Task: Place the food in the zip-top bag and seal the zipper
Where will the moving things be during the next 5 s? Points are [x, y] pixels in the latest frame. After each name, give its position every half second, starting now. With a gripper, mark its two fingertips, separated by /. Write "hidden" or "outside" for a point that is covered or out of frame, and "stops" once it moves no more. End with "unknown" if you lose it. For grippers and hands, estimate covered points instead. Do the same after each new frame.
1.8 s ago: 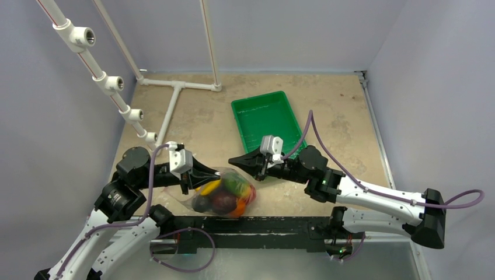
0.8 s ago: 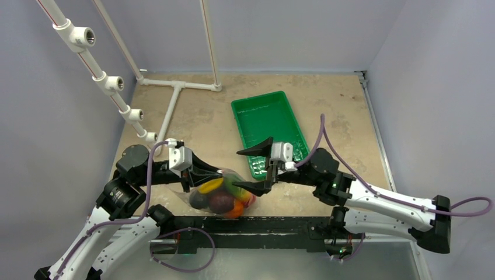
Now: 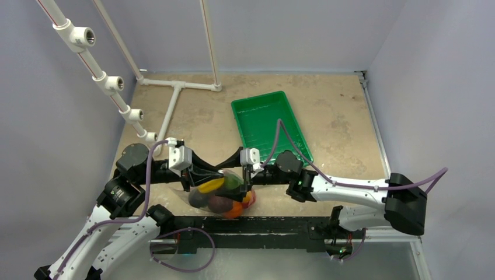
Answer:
clear zip-top bag filled with toy food: [218, 194] [217, 198] [219, 199] [230, 191] [238, 187] [238, 188] [232, 191] [228, 193] [226, 194] stops
robot's right gripper: [215, 193]/[215, 168] [207, 187]/[206, 179] [205, 181]/[205, 181] [219, 169]/[219, 169] [227, 164]/[227, 164] [224, 169]/[224, 169] [226, 175]/[229, 158] [224, 173]/[226, 158] [224, 173]/[224, 166] [224, 170]/[224, 170] [225, 160]/[225, 160]

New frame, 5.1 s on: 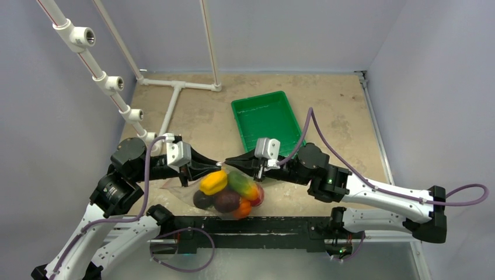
clear zip-top bag filled with toy food: [224, 192] [217, 180] [212, 188] [214, 191] [218, 201] [218, 198] [221, 194] [218, 176] [220, 169] [221, 161] [223, 156]
robot's left gripper: [220, 167]/[220, 167] [216, 162]/[216, 163] [210, 167]/[210, 168] [213, 172]/[213, 172] [214, 180]/[214, 181] [214, 180]/[215, 181] [215, 175]/[215, 175] [215, 166]/[215, 166] [214, 163]/[215, 164] [211, 167]/[211, 168] [206, 172]/[206, 173]
robot's right gripper: [226, 159]/[226, 159] [236, 141]/[236, 141] [248, 123]/[248, 123] [237, 153]/[249, 131] [231, 180]/[235, 154] [225, 180]/[226, 171] [224, 163]/[224, 163] [223, 144]/[223, 144] [229, 132]/[229, 132] [237, 122]/[237, 122] [237, 120]/[237, 120]

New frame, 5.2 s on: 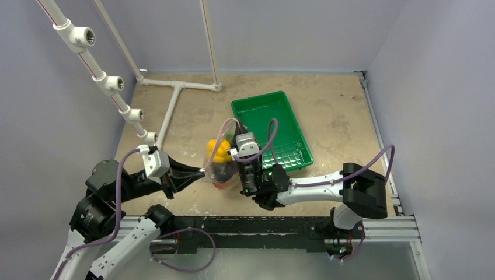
clear zip-top bag filled with toy food: [224, 155] [225, 152] [230, 140] [212, 150] [210, 159] [209, 168] [209, 178] [208, 185] [214, 179] [224, 170] [226, 173]
robot's left gripper: [204, 173]/[204, 174] [201, 173]/[201, 173] [196, 158]/[196, 158] [189, 145]/[189, 146] [189, 145]/[190, 146] [190, 150]/[191, 151] [190, 164]/[191, 164] [192, 167]/[192, 168] [190, 164]/[191, 165] [187, 142]/[197, 156] [214, 145]/[223, 159]
robot's right gripper: [239, 118]/[239, 118] [243, 113]/[243, 113] [245, 103]/[245, 103] [229, 122]/[230, 122] [224, 150]/[238, 135] [227, 159]/[242, 141] [233, 159]/[249, 144] [223, 165]/[234, 148] [228, 157]/[228, 157] [234, 155]/[234, 155] [234, 158]/[234, 158]

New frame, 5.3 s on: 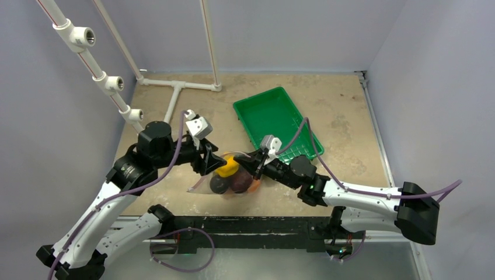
clear zip-top bag filled with toy food: [228, 175] [228, 174] [225, 165] [218, 147] [213, 129] [212, 126] [215, 133] [221, 141] [223, 149] [224, 152] [226, 156]
robot's left gripper: [220, 151]/[226, 162] [225, 160]/[225, 161] [226, 155]/[226, 155] [216, 132]/[216, 132] [213, 100]/[213, 100] [205, 87]/[205, 87] [219, 125]/[219, 125] [229, 156]/[229, 156] [229, 164]/[229, 164] [228, 162]/[237, 166] [221, 143]/[242, 152]
robot's right gripper: [234, 158]/[234, 158] [233, 157]/[233, 157] [234, 156]/[236, 154] [243, 147]/[255, 132] [246, 145]/[259, 131] [249, 145]/[263, 130] [258, 143]/[273, 129] [267, 140]/[282, 131] [256, 146]/[271, 139] [253, 145]/[270, 141] [250, 134]/[270, 130]

